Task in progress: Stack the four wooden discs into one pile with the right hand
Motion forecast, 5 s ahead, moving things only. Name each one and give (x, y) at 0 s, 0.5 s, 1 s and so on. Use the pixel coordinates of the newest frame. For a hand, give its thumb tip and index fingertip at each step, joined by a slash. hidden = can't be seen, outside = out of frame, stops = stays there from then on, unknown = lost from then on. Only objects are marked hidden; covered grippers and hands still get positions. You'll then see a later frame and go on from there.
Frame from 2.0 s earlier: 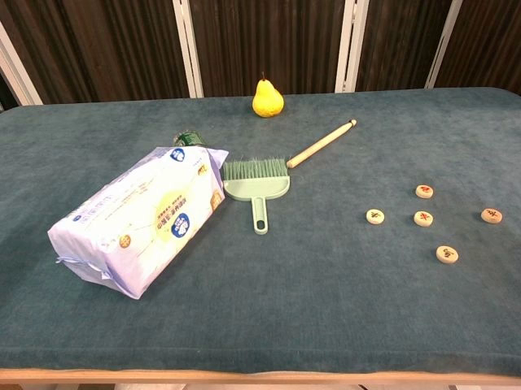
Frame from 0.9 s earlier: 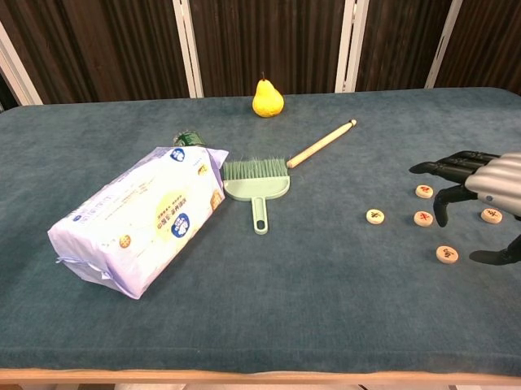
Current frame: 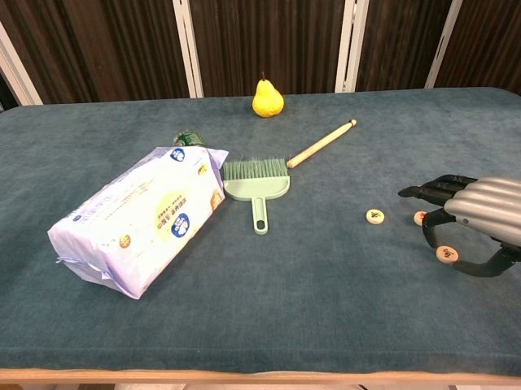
wooden disc with black character: (447, 254) (444, 239) (406, 209) (381, 207) (379, 210) stops
wooden disc with red character: (423, 219) (423, 219) (423, 219) (423, 219) (423, 219) (423, 219) (423, 219) (423, 219) (423, 219) (425, 217) (396, 199)
right robot hand: (453, 265)/(436, 248) (449, 250)/(434, 233) (410, 219)/(399, 203) (384, 216)/(375, 201) (381, 218)/(373, 204) (390, 217)/(378, 201) (423, 208)/(399, 183) (439, 218)/(421, 198) (429, 225)/(417, 210) (427, 225)/(418, 211) (397, 206)/(390, 192)

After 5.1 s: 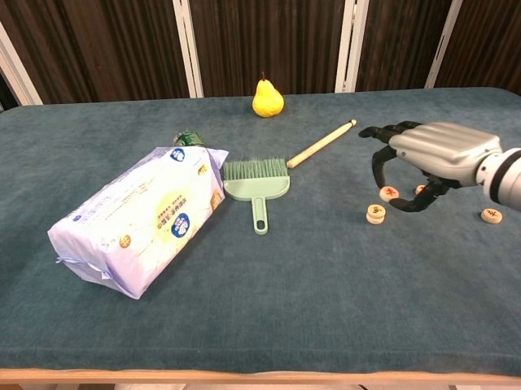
wooden disc with red character: (389, 194) (377, 205) stops
wooden disc with black character: (491, 216) (491, 216) (491, 216) (491, 216) (491, 216) (491, 216) (491, 216) (486, 211) (449, 201) (378, 193) (382, 199)
right robot hand: (390, 202)/(383, 188) (379, 213)/(371, 199) (390, 212)/(379, 197) (441, 208)/(420, 185) (494, 225)/(474, 203) (506, 222)/(491, 204) (499, 222)/(487, 207) (487, 220)/(479, 206) (449, 209)/(442, 195) (379, 201)/(372, 187) (383, 206)/(376, 193)

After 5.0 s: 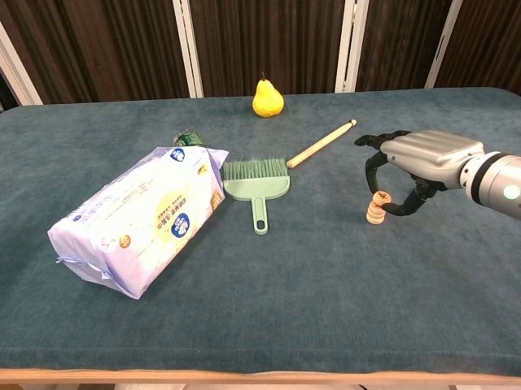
wooden disc with red character: hidden hidden (424, 192) (424, 192) (424, 192) (424, 192) (423, 192) (407, 186) (391, 184) (384, 189) (380, 194)
right robot hand: (383, 206)/(376, 193) (381, 207)/(372, 193) (413, 191)/(398, 170) (435, 193)/(423, 177) (432, 195)/(423, 182) (431, 197)/(424, 184) (425, 199)/(419, 186) (409, 194)/(402, 180) (392, 193)/(385, 178) (386, 198)/(377, 183) (385, 202)/(370, 183)

